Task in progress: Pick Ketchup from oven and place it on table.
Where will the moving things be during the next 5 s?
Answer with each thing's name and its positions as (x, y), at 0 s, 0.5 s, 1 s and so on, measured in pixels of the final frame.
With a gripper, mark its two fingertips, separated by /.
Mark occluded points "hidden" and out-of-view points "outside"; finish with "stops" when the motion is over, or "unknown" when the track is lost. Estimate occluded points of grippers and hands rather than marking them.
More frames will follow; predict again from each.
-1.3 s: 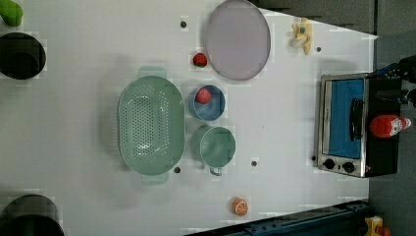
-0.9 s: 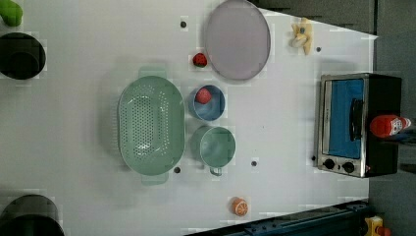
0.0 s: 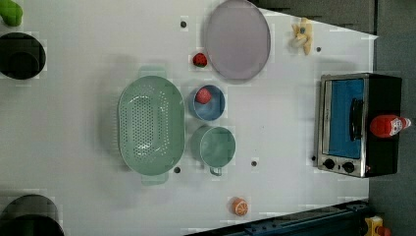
red ketchup bottle: (388, 126) (388, 126) (388, 125) (387, 123) (392, 123) (404, 125) (397, 101) (389, 77) (326, 98) (302, 103) (279, 111)
black robot gripper: outside outside outside (381, 110)/(389, 137) (390, 112)/(394, 134) (401, 114)/(406, 137) (386, 96)/(399, 117) (370, 77)/(393, 98) (307, 101)/(331, 118) (285, 106)/(306, 122) (271, 108)/(288, 126)

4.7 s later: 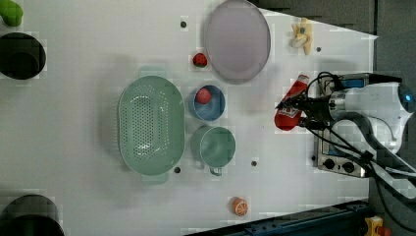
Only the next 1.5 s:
red ketchup bottle: (291, 105) (270, 115) stops
black robot gripper: (276, 108)/(294, 123) (269, 107)/(286, 127) (316, 78)/(331, 103) outside

